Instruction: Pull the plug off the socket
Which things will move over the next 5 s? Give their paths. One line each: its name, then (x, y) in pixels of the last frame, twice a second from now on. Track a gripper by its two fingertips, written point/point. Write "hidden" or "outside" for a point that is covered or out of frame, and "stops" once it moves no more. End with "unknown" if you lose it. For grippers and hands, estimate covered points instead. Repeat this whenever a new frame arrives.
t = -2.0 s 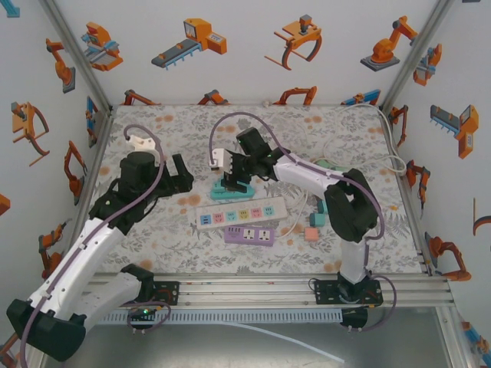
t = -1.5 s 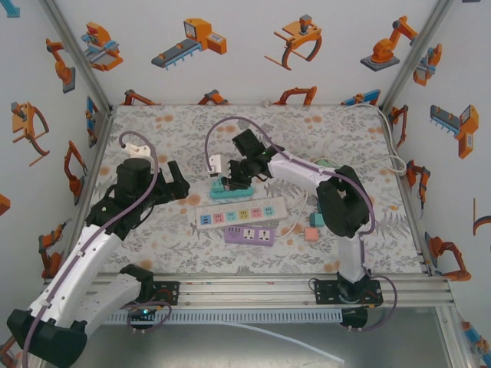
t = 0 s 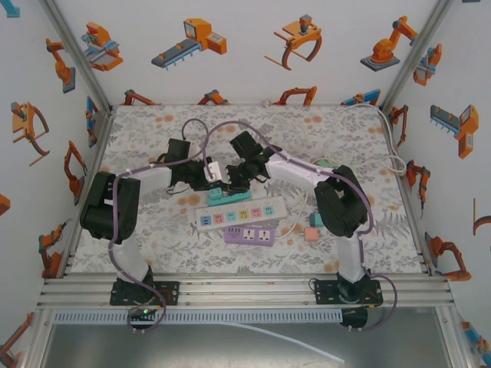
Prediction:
pink cube plug: (228, 191) (229, 191) (230, 191) (230, 189) (228, 181) (227, 173) (250, 159) (300, 162) (325, 176) (342, 192) (339, 198)
robot's left gripper: (214, 178)/(222, 176) (215, 177)/(223, 175) (217, 177)/(225, 176) (218, 178)/(226, 177) (218, 179)/(226, 178) (217, 178)/(225, 177) (211, 152)/(220, 152) (224, 154)/(236, 167) (237, 167)/(247, 190) (237, 163)/(250, 185) (232, 154)/(250, 170)
robot's right gripper: (219, 194)/(217, 186) (220, 192)/(219, 184) (221, 192)/(220, 184) (222, 194)/(221, 186) (219, 187)/(219, 180) (213, 178)/(213, 169) (240, 143)/(245, 139) (301, 146)/(307, 148) (356, 168)/(360, 174) (350, 182)/(354, 188) (341, 188)/(346, 196)

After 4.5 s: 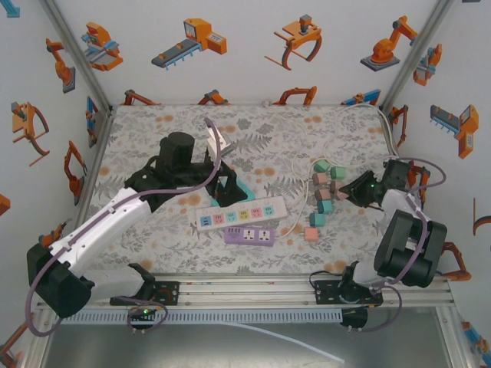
pink cube plug: (342, 192) (339, 198) (336, 202) (338, 202) hidden hidden (338, 202) stops
robot's left gripper: (237, 163)/(250, 185) (232, 154)/(250, 170) (226, 140)/(249, 149) (210, 136)/(237, 141) (165, 138)/(188, 130) (164, 147)/(186, 137) (180, 157)/(197, 147) (206, 169)/(214, 163) (208, 182)/(215, 178) (207, 186)/(213, 181) (209, 187)/(214, 182)
robot's right gripper: (350, 182)/(354, 188) (341, 188)/(346, 196) (346, 189)/(352, 200) (333, 159)/(343, 167) (227, 157)/(236, 148) (211, 197)/(211, 185) (211, 197)/(209, 189) (208, 197)/(207, 189) stops

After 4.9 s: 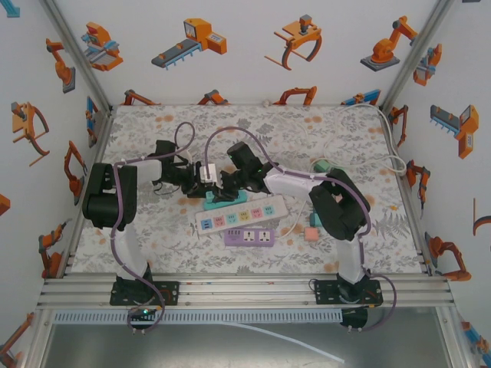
teal cube plug: (213, 195) (213, 195) (212, 185) (231, 170) (292, 183) (339, 194) (336, 202) (332, 210) (332, 214) stops
robot's left gripper: (208, 186)/(214, 182) (210, 187)/(216, 183) (209, 188)/(215, 184) (201, 168)/(211, 164) (222, 143)/(233, 146) (252, 163)/(263, 178) (246, 164)/(260, 180) (244, 165)/(259, 180) (243, 165)/(258, 179) (223, 156)/(244, 170) (166, 169)/(193, 171)
robot's right gripper: (206, 197)/(206, 189) (209, 199)/(207, 191) (205, 190)/(204, 183) (220, 151)/(224, 146) (285, 149)/(291, 151) (354, 190)/(358, 197) (346, 204)/(349, 211) (333, 202)/(338, 211) (336, 199)/(345, 215) (348, 173)/(364, 187) (336, 175)/(356, 180)

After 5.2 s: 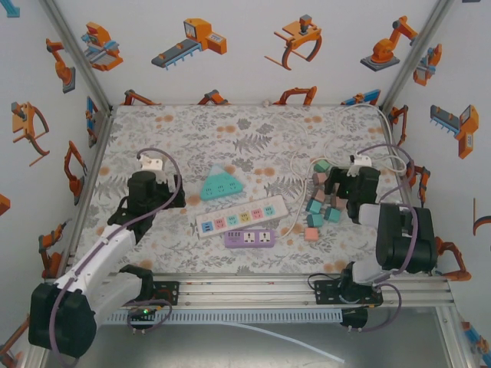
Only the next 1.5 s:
robot's left gripper: (154, 181)/(181, 181) (135, 187)/(160, 184) (144, 170)/(167, 169) (139, 172)/(164, 169)

